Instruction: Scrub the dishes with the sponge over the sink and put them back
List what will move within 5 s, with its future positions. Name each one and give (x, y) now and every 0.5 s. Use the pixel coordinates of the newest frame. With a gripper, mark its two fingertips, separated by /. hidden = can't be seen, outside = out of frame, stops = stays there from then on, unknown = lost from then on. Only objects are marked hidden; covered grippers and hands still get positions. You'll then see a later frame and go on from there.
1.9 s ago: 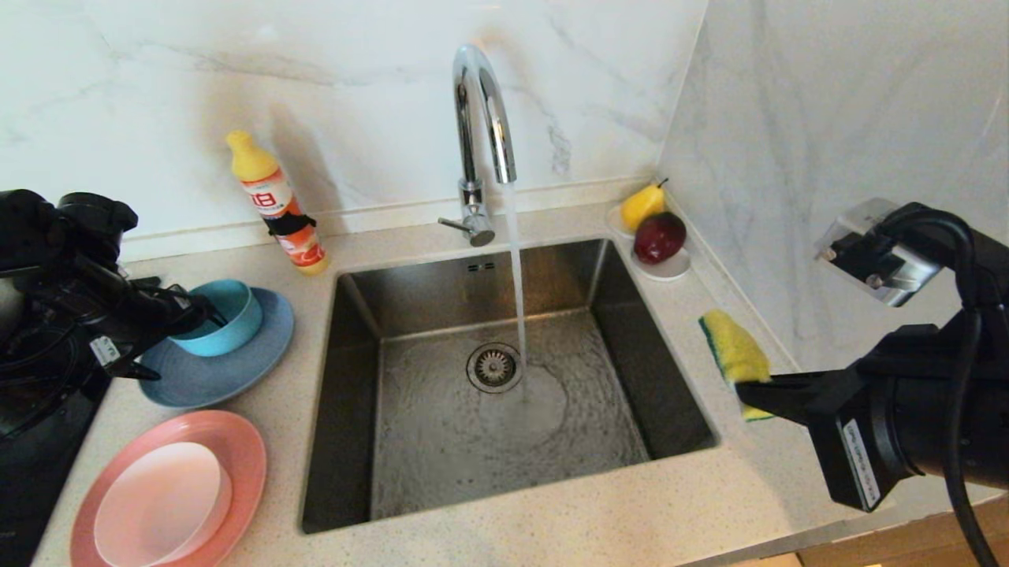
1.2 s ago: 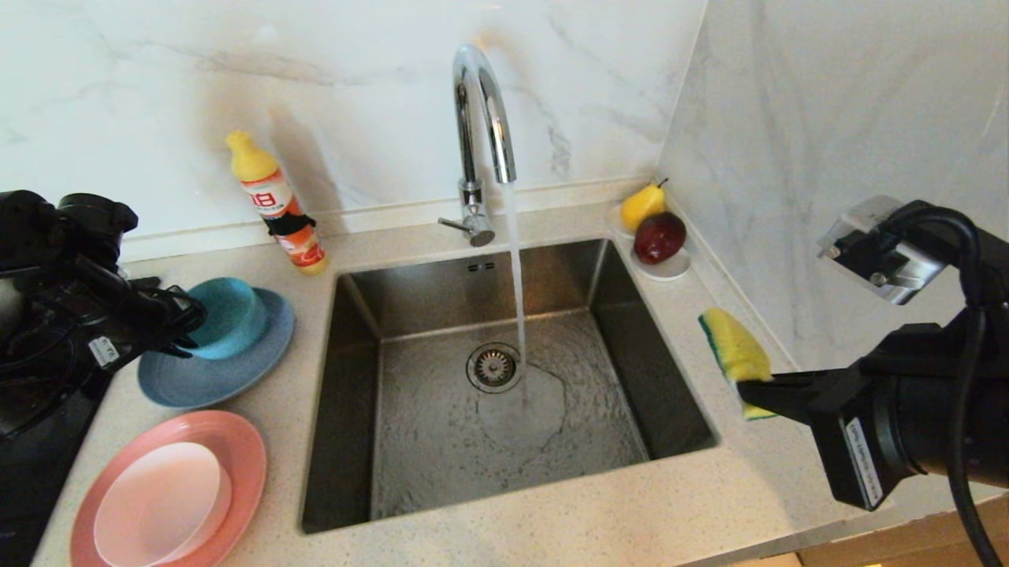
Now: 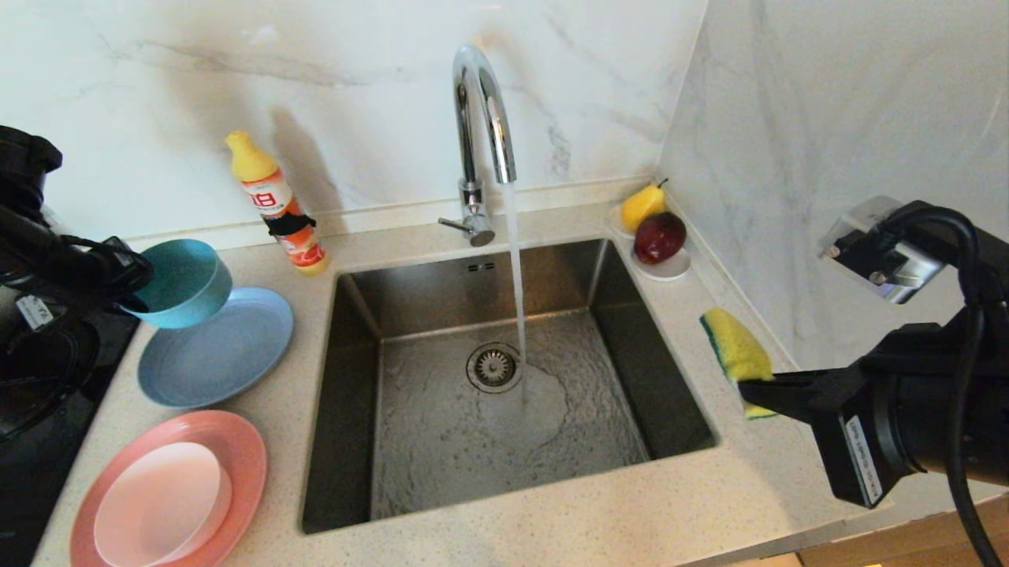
teal bowl: (177, 283) (123, 227) (79, 139) (219, 154) (373, 227) (452, 275) (473, 287) (493, 298) (504, 306) stops
robot's left gripper: (137, 313)/(138, 312) (81, 264)/(82, 263) (37, 186)/(39, 184) (180, 179)/(182, 178) (341, 252)/(342, 251) (414, 292)/(416, 291) (450, 305)/(451, 304) (463, 311)/(464, 310) stops

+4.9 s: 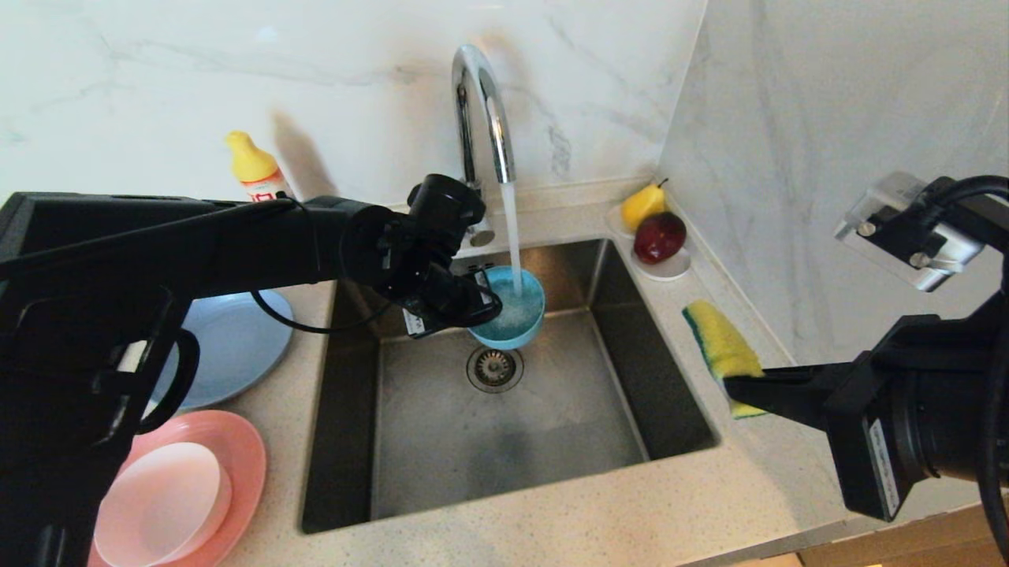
teal bowl: (503, 307) (472, 289) (437, 245) (400, 186) (367, 142) (350, 138) (351, 200) (389, 324) (435, 353) (462, 342) (466, 356)
yellow-green sponge: (728, 359) (698, 402) (671, 434) (646, 461) (627, 481) (626, 486) (606, 468) (559, 459) (509, 472) (479, 457) (475, 413)
robot's left gripper: (466, 318)/(467, 318) (427, 309)/(429, 308) (394, 257)/(395, 257) (357, 190)/(358, 190) (312, 128)/(315, 128) (278, 93)/(280, 92) (312, 195)/(314, 195) (335, 319)/(337, 319) (397, 317)/(398, 317) (418, 323)/(420, 323) (418, 327)/(420, 328)
robot's right gripper: (735, 381)/(736, 380) (707, 424)/(708, 423) (678, 461)/(679, 460) (659, 481)/(661, 480) (637, 507)/(639, 505) (639, 517)/(641, 515) (616, 494)/(618, 492) (569, 473)/(570, 471) (515, 511)/(517, 508) (475, 464)/(477, 462) (489, 399)/(491, 399)

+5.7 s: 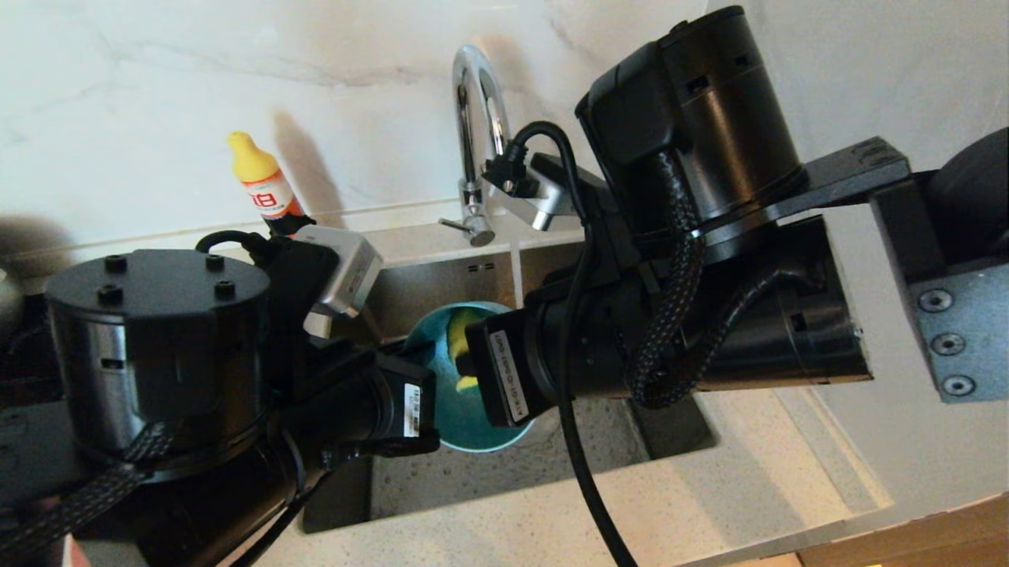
teal bowl: (471, 376) (464, 384) (465, 381) (467, 360) (468, 351) (468, 350) (468, 354) (462, 351) (458, 360) stops
yellow-green sponge: (470, 348) (482, 346) (498, 353) (494, 377) (477, 394) (457, 407) (472, 393) (498, 362) (508, 345) (493, 334) (483, 330)
robot's left gripper: (423, 345)/(425, 346) (416, 354)/(418, 354) (414, 350)/(416, 350) (412, 309)/(414, 310) (418, 318)/(420, 319) (416, 316)/(418, 317) (415, 319)/(417, 320) (412, 315)/(413, 316) (408, 324)/(410, 325) stops
robot's right gripper: (468, 357)/(470, 357) (491, 334)/(493, 334) (520, 355)/(522, 354) (513, 387)/(515, 387) (478, 424)/(480, 423) (453, 427)/(455, 426) (475, 407)/(477, 406) (504, 368)/(506, 368) (514, 341)/(516, 341) (492, 333)/(493, 333) (472, 325)/(474, 324)

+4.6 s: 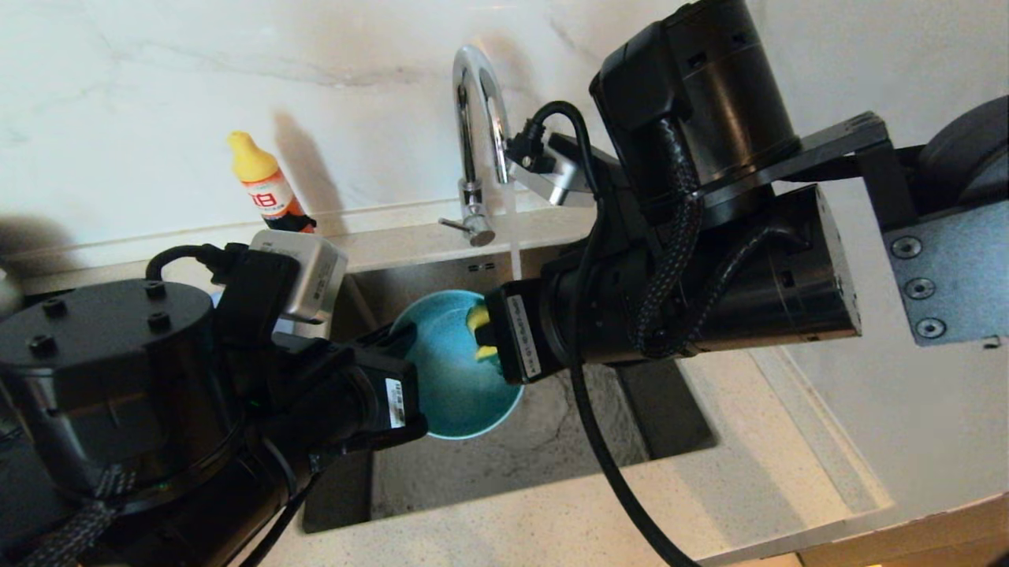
teal bowl: (454, 364) (451, 363) (447, 363) (446, 362) (445, 357) (446, 350) (446, 344) (441, 341) (450, 337) (464, 333) (478, 323)
yellow-green sponge: (489, 332) (482, 330) (474, 327) (480, 327) (485, 333) (462, 375) (437, 393) (467, 371) (516, 338) (567, 303) (601, 290)
robot's left gripper: (405, 329)/(407, 329) (404, 330)/(405, 330) (397, 326)/(399, 326) (394, 326)/(396, 327) (394, 321)/(396, 322) (394, 315)/(396, 315) (395, 310)/(396, 310) (387, 307)/(389, 307) (388, 312)/(390, 313) (402, 317)/(403, 317) (436, 314)/(437, 314)
robot's right gripper: (487, 330)/(489, 329) (465, 328)/(467, 328) (466, 330)/(467, 329) (486, 315)/(488, 314) (502, 344)/(504, 343) (464, 381)/(466, 380) (434, 417)/(436, 416) (476, 390)/(478, 390) (508, 324)/(510, 324) (570, 272)/(572, 272) (601, 299)/(603, 298)

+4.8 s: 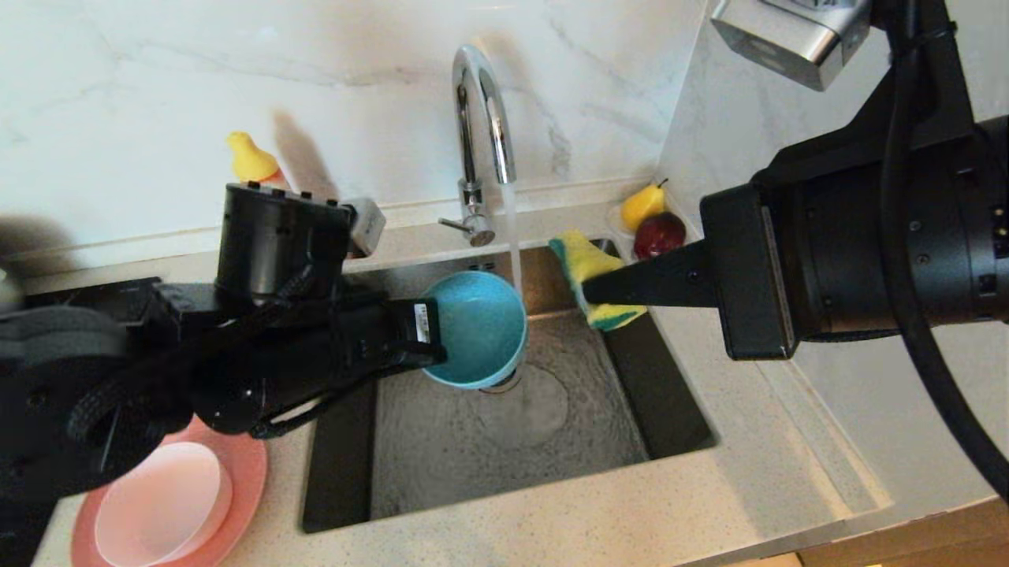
teal bowl: (471, 331) (487, 312) (495, 302) (498, 296) (492, 289) (480, 280) (439, 243) (386, 182) (334, 119) (279, 71) (254, 70)
yellow-green sponge: (598, 282) (606, 302) (608, 315) (607, 324) (606, 333) (606, 341) (607, 351) (603, 366) (597, 380) stops
robot's left gripper: (424, 315)/(426, 315) (444, 311)/(445, 310) (463, 301)/(464, 300) (466, 296)/(467, 296) (464, 301)/(465, 300) (457, 292)/(458, 291) (393, 238)/(394, 238) (335, 176)/(337, 175) (285, 125)/(287, 124) (222, 64)/(224, 64) (188, 53)/(190, 53)
robot's right gripper: (595, 286)/(597, 285) (606, 310)/(608, 310) (607, 333)/(609, 332) (608, 335)/(609, 335) (606, 338)/(607, 337) (607, 347)/(609, 346) (607, 362)/(609, 362) (601, 378)/(603, 377) (596, 393)/(598, 392) stops

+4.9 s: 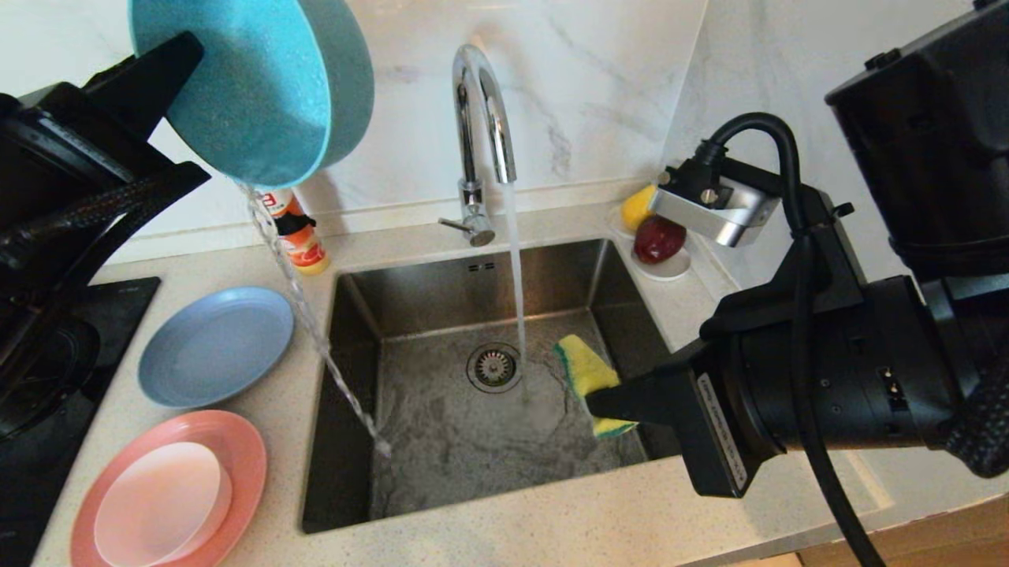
teal bowl: (251, 66) (277, 93) (310, 202) (244, 262) (140, 262) (45, 286) (6, 327) (2, 356) (4, 370) stops
yellow-green sponge: (596, 386) (593, 384) (605, 378) (617, 379) (626, 386) (623, 400) (618, 409) (614, 410) stops
robot's left gripper: (189, 51)/(191, 50) (216, 77)/(218, 77) (274, 196)/(276, 196) (193, 267)/(194, 267) (86, 280)/(87, 279) outside outside outside outside outside outside
robot's right gripper: (597, 397)/(599, 396) (593, 396)/(595, 395) (607, 387)/(609, 387) (619, 394)/(621, 394) (627, 397)/(629, 396) (627, 411)/(629, 410) (623, 421)/(624, 420) stops

